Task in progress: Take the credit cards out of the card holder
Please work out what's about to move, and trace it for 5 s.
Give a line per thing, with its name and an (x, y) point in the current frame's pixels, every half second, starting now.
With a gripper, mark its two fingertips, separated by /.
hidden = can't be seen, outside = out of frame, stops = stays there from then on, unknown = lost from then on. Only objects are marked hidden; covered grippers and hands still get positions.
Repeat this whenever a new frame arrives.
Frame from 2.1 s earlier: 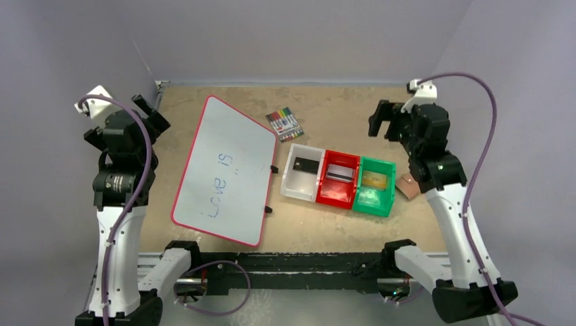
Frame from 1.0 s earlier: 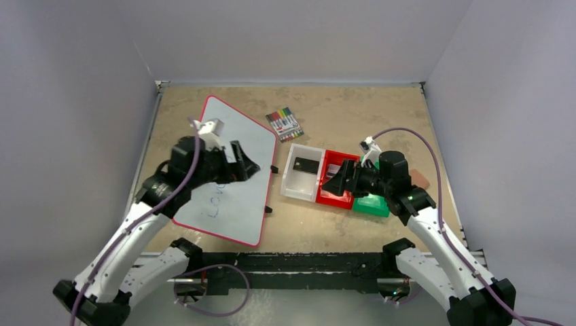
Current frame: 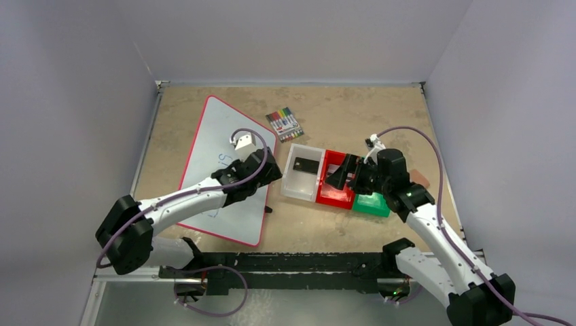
red-framed whiteboard: (227, 175) (204, 173) (183, 173) (174, 172) (165, 170) (154, 168) (143, 166) stops
white, red and green bin tray: (338, 180) (338, 180) (338, 180) (338, 180) (338, 180) (338, 180) (338, 180) (337, 179) (336, 177) (321, 166) (306, 157)
robot's left gripper: (260, 175)/(278, 168) (247, 178)/(263, 169) (223, 180)/(242, 169) (235, 191)/(256, 181) (195, 194)/(213, 176) (196, 187)/(215, 172) (199, 166)/(218, 154) (215, 161)/(235, 150) (212, 167)/(233, 156) (208, 173)/(230, 163) (205, 176)/(227, 165)
robot's right gripper: (327, 179)/(346, 183) (330, 181)/(349, 185) (330, 180)/(350, 185) (330, 180)/(349, 185) (331, 181)/(350, 186) (333, 181)/(353, 187) (333, 180)/(355, 187) (328, 172)/(350, 178) (309, 157)/(332, 159) (286, 148)/(308, 148) (269, 146)/(291, 143)

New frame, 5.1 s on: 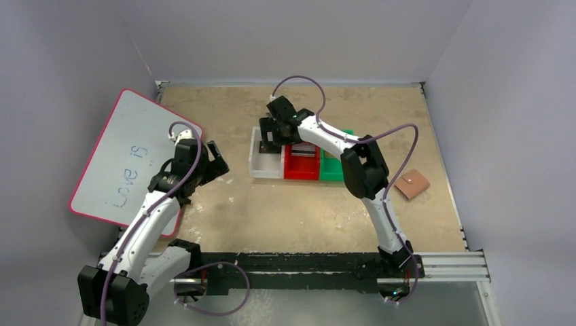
brown leather card holder: (412, 185) (412, 185) (412, 185) (411, 185) (399, 183) (378, 191) (357, 201) (343, 211) (305, 216) stops
robot's left gripper: (204, 176)/(226, 165) (199, 176)/(224, 165) (193, 175)/(218, 164) (192, 176)/(218, 165) (194, 177)/(219, 167) (194, 177)/(219, 167) (195, 177)/(220, 167) (197, 177)/(222, 167) (204, 178)/(228, 168) (254, 208)/(274, 207) (284, 208)/(303, 210)
robot's right gripper: (267, 146)/(289, 142) (289, 128)/(316, 127) (395, 159)/(414, 177) (419, 172)/(433, 193) (402, 170)/(412, 184) (368, 176)/(379, 186) (358, 194)/(370, 203) (336, 204)/(350, 211) (295, 204)/(314, 210) (306, 204)/(323, 210) (316, 211)/(327, 217)

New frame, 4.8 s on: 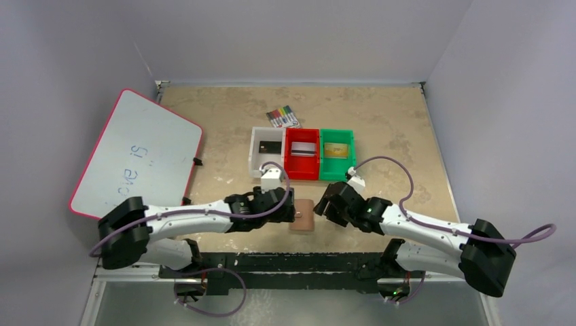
brown leather card holder: (301, 215) (301, 215) (301, 215) (300, 215) (302, 215) (302, 215) (291, 215) stops
robot's left gripper: (274, 209)/(294, 210) (287, 210)/(304, 213) (291, 212)/(294, 213) (287, 211)/(290, 211) (291, 205)/(293, 205) (278, 208)/(281, 208) (261, 214)/(265, 213) (256, 208)/(271, 206) (254, 215)/(268, 214) (257, 216)/(263, 215) (257, 215)/(262, 215)
robot's right gripper: (315, 209)/(328, 215) (317, 216)/(328, 221) (309, 214)/(320, 219) (301, 212)/(314, 217) (309, 206)/(325, 214) (311, 209)/(324, 215) (285, 207)/(291, 207) (275, 213)/(280, 214) (279, 211)/(285, 213) (293, 207)/(305, 211) (295, 214)/(304, 216)

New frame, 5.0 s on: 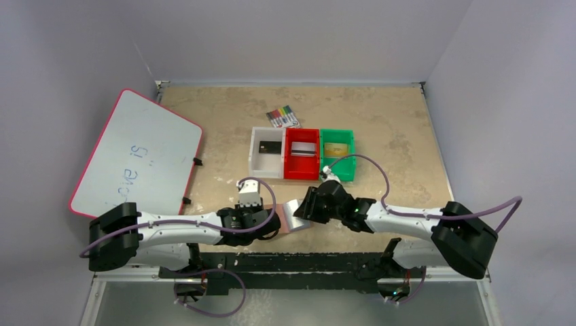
robot's left gripper: (257, 215)/(262, 215) (258, 215)/(263, 215) (257, 213)/(262, 213) (255, 213)/(260, 213) (263, 202)/(271, 201) (281, 199)/(288, 198) (290, 193)/(297, 192) (283, 202)/(289, 200) (279, 212)/(284, 209) (282, 215)/(287, 213) (283, 216)/(288, 214)
robot's right gripper: (295, 214)/(303, 216) (288, 211)/(297, 212) (270, 216)/(279, 216) (270, 220)/(277, 220) (276, 217)/(277, 217) (285, 208)/(286, 208) (284, 218)/(284, 219) (285, 223)/(285, 223) (296, 211)/(298, 212) (305, 213)/(308, 214) (302, 211)/(305, 211)

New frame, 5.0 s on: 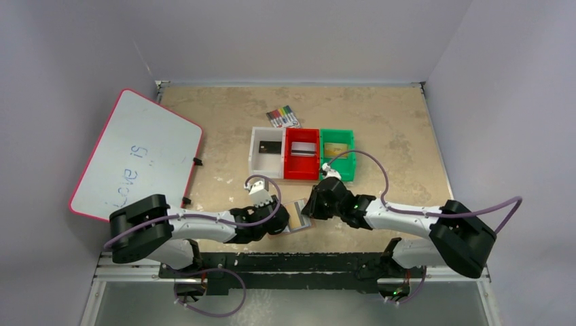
gold credit card with dark stripe: (295, 214) (294, 214) (293, 213) (288, 213) (285, 214) stops
robot's left gripper: (283, 216)/(288, 214) (285, 215)/(290, 213) (284, 214)/(287, 213) (281, 213)/(282, 213) (274, 215)/(275, 215) (276, 214)/(277, 214) (275, 215)/(275, 214) (274, 215)/(274, 215) (273, 215)/(274, 215) (272, 216)/(272, 215) (267, 216)/(272, 214)
robot's right gripper: (302, 211)/(305, 212) (301, 213)/(303, 213) (301, 211)/(301, 211) (299, 210)/(299, 210) (300, 211)/(300, 211) (290, 212)/(291, 212) stops

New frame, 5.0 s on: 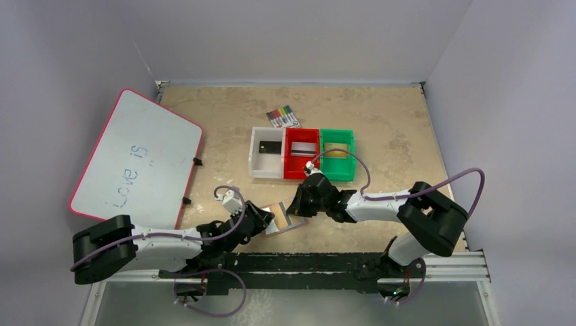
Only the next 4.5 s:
robot's left gripper: (267, 216)/(273, 213) (272, 214)/(277, 210) (275, 214)/(279, 210) (277, 213)/(282, 209) (278, 213)/(283, 209) (278, 212)/(281, 210) (276, 213)/(279, 211) stops

